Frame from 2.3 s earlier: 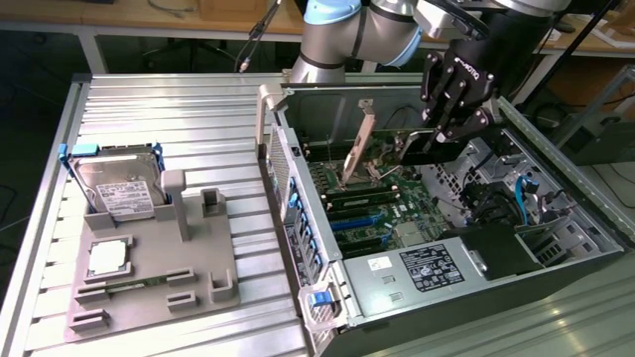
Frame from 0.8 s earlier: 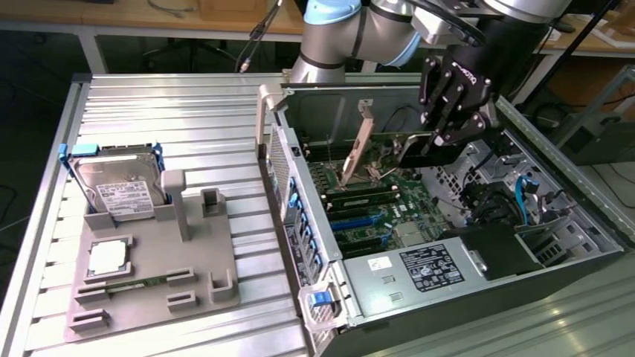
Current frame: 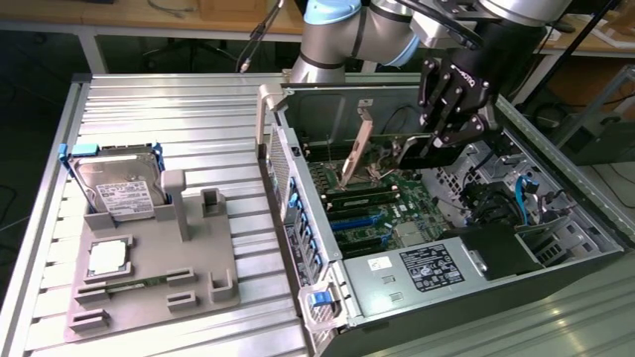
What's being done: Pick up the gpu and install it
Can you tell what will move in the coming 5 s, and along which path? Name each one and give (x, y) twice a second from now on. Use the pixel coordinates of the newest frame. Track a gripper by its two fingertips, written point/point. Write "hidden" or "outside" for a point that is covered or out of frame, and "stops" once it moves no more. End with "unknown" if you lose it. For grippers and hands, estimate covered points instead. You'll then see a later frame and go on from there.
green graphics card with black cooler: (406, 153) (405, 154) (405, 155) (404, 156) (404, 157) (403, 158) (402, 160) (401, 161) (400, 163) (397, 167) (395, 172)
gripper: (421, 142)/(427, 152) (420, 143)/(426, 153) (420, 144)/(426, 154) (419, 145)/(425, 155) (419, 146)/(425, 156) (418, 147)/(424, 157) (417, 149)/(423, 159) (416, 151)/(422, 160) (416, 152)/(421, 161) (413, 156)/(419, 166) (411, 161)/(416, 171)

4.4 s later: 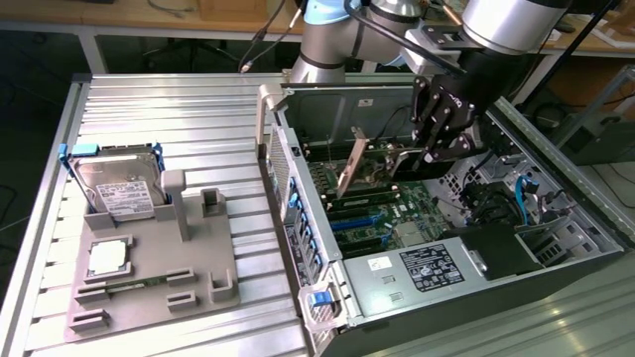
green graphics card with black cooler: (398, 167) (396, 171) (395, 174) (394, 176) (393, 177) (391, 179) (390, 182) (389, 184) (388, 186) stops
gripper: (414, 156)/(419, 165) (411, 161)/(416, 170) (409, 163)/(415, 173) (408, 166)/(413, 175) (407, 168)/(412, 178) (405, 171)/(410, 180) (404, 173)/(409, 182) (402, 175)/(407, 184) (400, 177)/(405, 186) stops

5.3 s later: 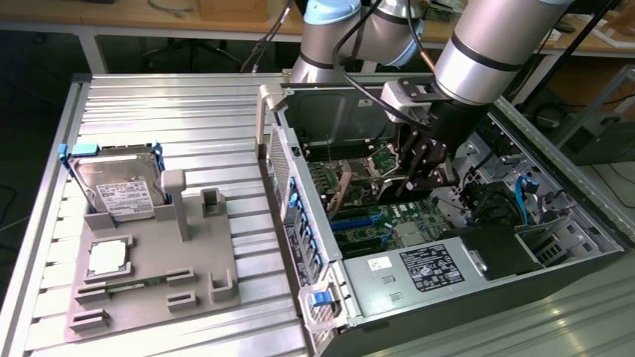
green graphics card with black cooler: (386, 191) (385, 193) (384, 195) (383, 197) (382, 199) (381, 201) (380, 203) stops
gripper: (398, 182)/(402, 191) (397, 184)/(401, 193) (395, 186)/(400, 195) (394, 188)/(399, 197) (393, 190)/(398, 199) (392, 192)/(397, 201) (391, 194)/(395, 203) (390, 196)/(394, 205) stops

